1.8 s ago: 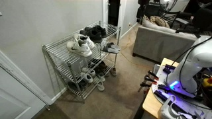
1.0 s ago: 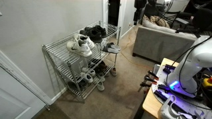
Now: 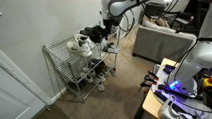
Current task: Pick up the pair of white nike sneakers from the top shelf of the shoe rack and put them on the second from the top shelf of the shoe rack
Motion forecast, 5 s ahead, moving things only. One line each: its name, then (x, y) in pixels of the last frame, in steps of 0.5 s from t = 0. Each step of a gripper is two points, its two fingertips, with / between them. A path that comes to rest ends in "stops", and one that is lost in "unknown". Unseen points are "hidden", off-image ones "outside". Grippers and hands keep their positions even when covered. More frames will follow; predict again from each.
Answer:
white Nike sneaker: (79, 48) (79, 48) (79, 48) (79, 48) (79, 48) (79, 48) (79, 48) (81, 49) (86, 47) (97, 45) (113, 40)
white Nike sneaker: (84, 41) (84, 41) (84, 41) (84, 41) (84, 41) (84, 41) (84, 41) (85, 42) (89, 41) (98, 39) (111, 36)
gripper: (110, 34)/(107, 39) (100, 41)/(97, 46) (92, 44)/(89, 49) (83, 40)/(79, 45) (83, 39)/(80, 45) (86, 40)/(82, 45) (85, 42)/(83, 45) (85, 44)/(85, 45) (89, 41)/(88, 42) (97, 39)/(97, 40) (114, 32)/(114, 32)

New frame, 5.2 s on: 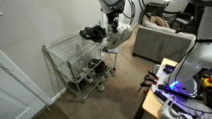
white Nike sneaker: (120, 37) (124, 40) (120, 45) (115, 47) (115, 48) (115, 57) (111, 61) (109, 60) (107, 60) (107, 60) (104, 62)
white Nike sneaker: (116, 34) (121, 37) (118, 40) (114, 43) (114, 44) (114, 52) (111, 55) (110, 54) (109, 54) (109, 54) (107, 56)
gripper: (119, 31)/(119, 31) (124, 34)/(124, 35) (119, 40)/(119, 41) (117, 42)/(116, 43) (117, 43)/(116, 44) (116, 53)/(115, 53) (113, 56)/(113, 57) (112, 56)/(112, 57) (110, 55)/(110, 56) (110, 56)/(110, 56) (108, 59)/(108, 59)

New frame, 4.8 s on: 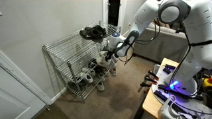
white Nike sneaker: (106, 62) (101, 61) (97, 61) (97, 60) (96, 59) (95, 59) (93, 60) stops
white Nike sneaker: (108, 56) (105, 56) (103, 56) (102, 55) (102, 54) (100, 54) (99, 56) stops
gripper: (110, 58)/(109, 59) (106, 59)/(106, 59) (102, 59)/(102, 59) (100, 57)/(100, 57) (99, 55)/(99, 55) (98, 54)/(98, 55) (97, 57)/(96, 58) (97, 56)/(95, 58) (99, 56)/(94, 58) (103, 56)/(97, 59) (110, 61)/(105, 65)

